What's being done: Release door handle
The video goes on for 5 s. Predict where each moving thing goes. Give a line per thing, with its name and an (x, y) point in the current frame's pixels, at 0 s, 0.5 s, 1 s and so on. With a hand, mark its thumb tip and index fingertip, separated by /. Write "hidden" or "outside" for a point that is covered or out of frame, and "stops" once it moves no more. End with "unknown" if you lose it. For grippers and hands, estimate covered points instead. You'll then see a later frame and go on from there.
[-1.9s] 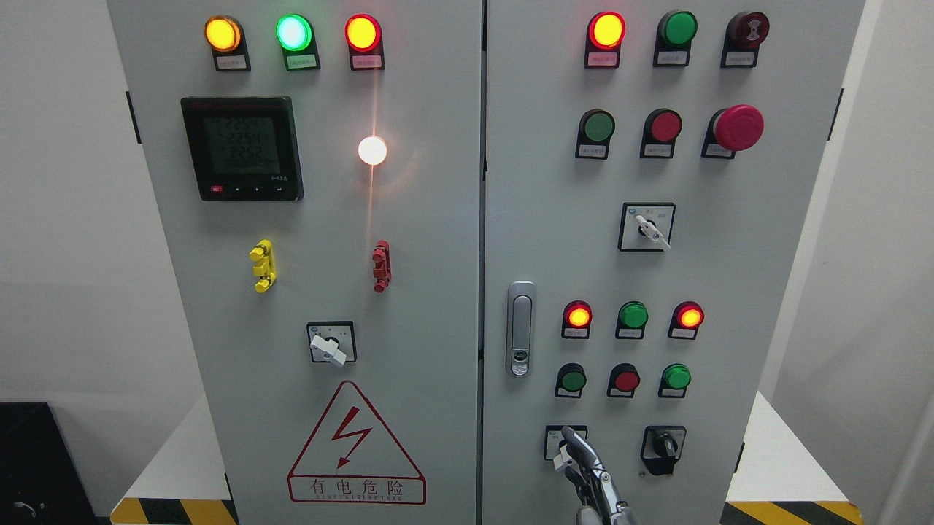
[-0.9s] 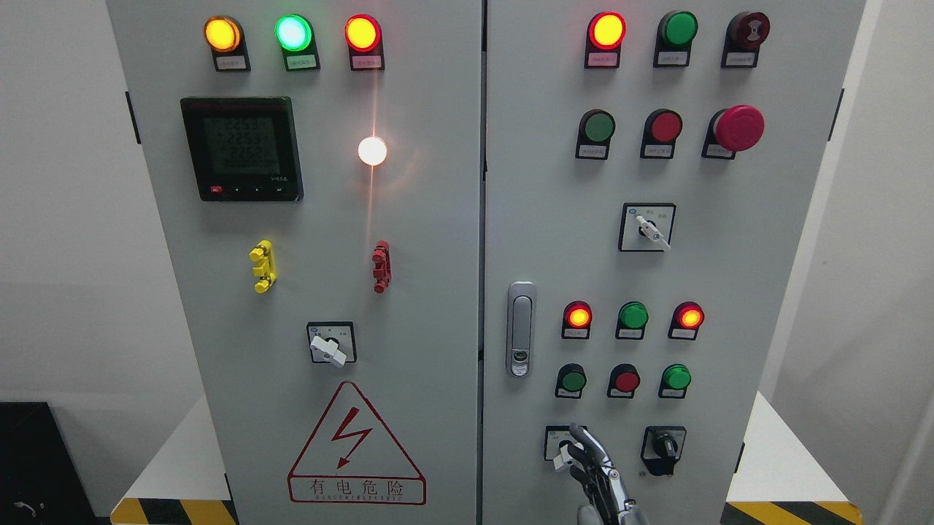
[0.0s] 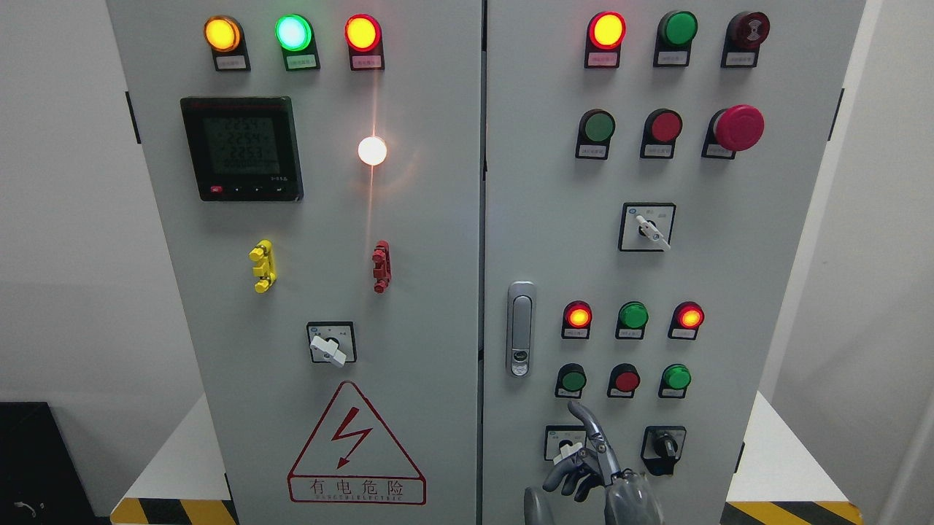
grey robot hand: (530, 490)/(572, 404) (515, 467)/(558, 379) (513, 456)/(551, 371) (510, 445)/(544, 363) (506, 440)/(538, 359) (503, 435)/(531, 356) (499, 430)/(524, 353) stops

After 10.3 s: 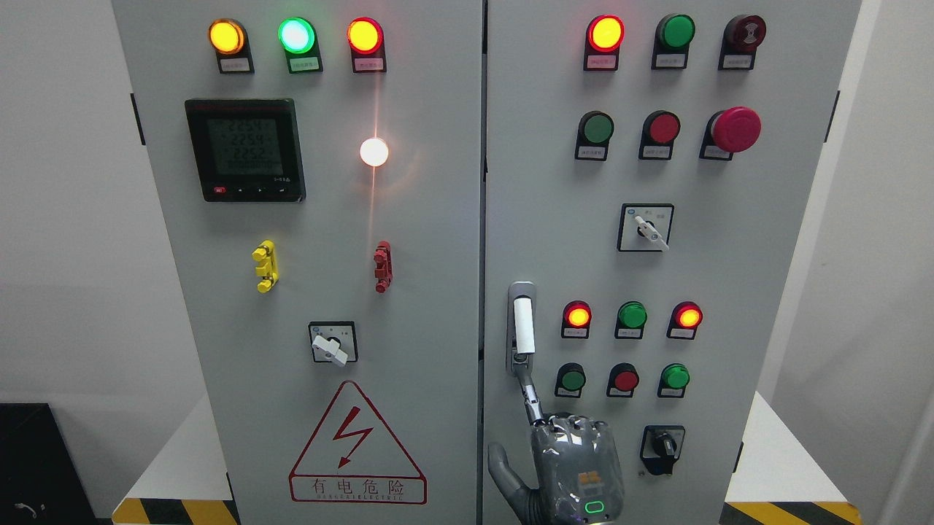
grey robot hand: (495, 443)/(518, 360) (495, 443)/(518, 360) (498, 436)/(518, 362) (500, 431)/(521, 375) (501, 431)/(525, 389) (503, 437)/(530, 412) (502, 436)/(538, 428) (498, 427)/(546, 437) (494, 406)/(547, 427) (492, 387)/(548, 409) (494, 369)/(549, 391)

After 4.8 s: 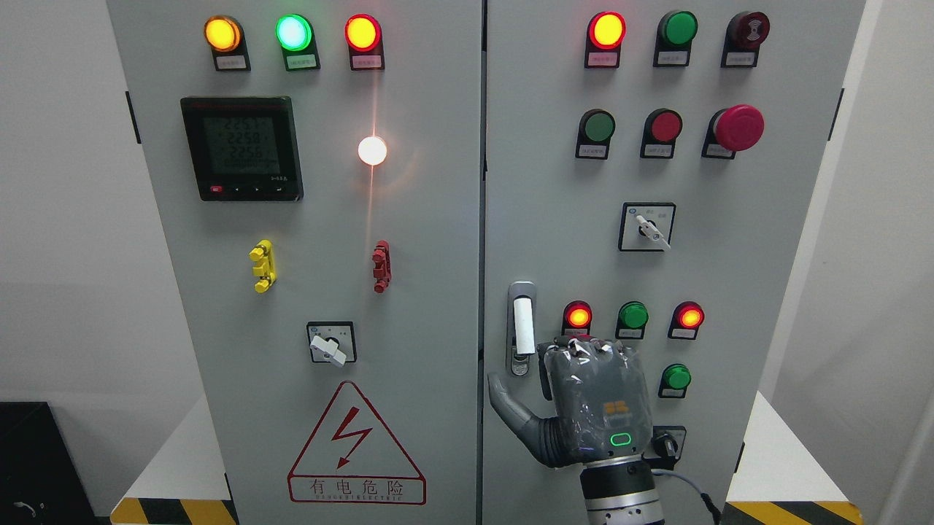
grey robot hand: (493, 375)/(549, 397) (496, 362)/(551, 384) (504, 355)/(555, 379) (507, 353)/(556, 376) (507, 350)/(555, 372) (507, 348)/(555, 370) (507, 348)/(555, 370) (508, 347)/(555, 370) (511, 345)/(557, 369) stops

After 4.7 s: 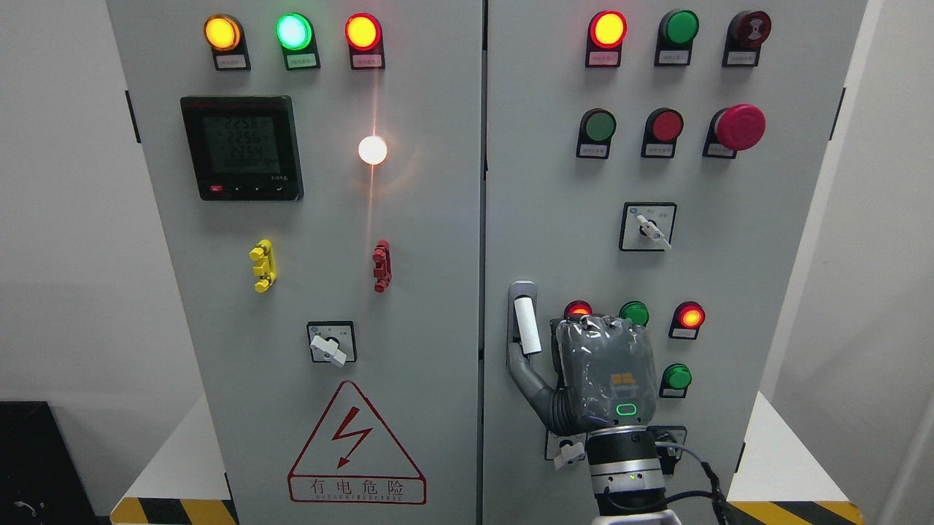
grey robot hand: (514, 344)/(559, 369) (516, 343)/(560, 368) (518, 342)/(562, 368) (520, 341)/(563, 367) (522, 341)/(565, 366) (525, 340)/(567, 365) (530, 339)/(570, 363) (537, 335)/(576, 360) (541, 334)/(579, 359) stops

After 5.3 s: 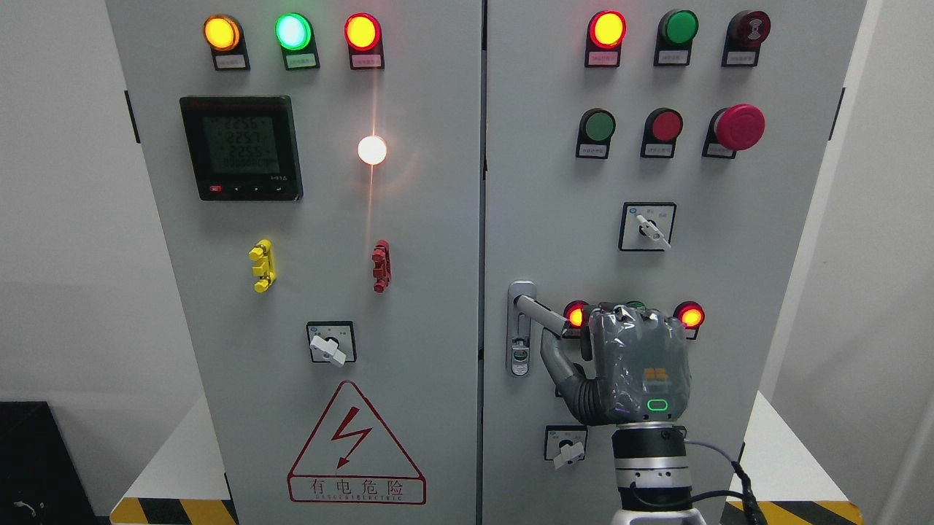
grey robot hand: (547, 330)/(587, 356) (549, 326)/(588, 354) (550, 324)/(589, 353) (550, 323)/(590, 353) (550, 322)/(590, 351) (550, 321)/(590, 350) (550, 320)/(591, 349) (550, 319)/(591, 349) (550, 325)/(591, 355) (550, 339)/(590, 365) (549, 361)/(587, 379)

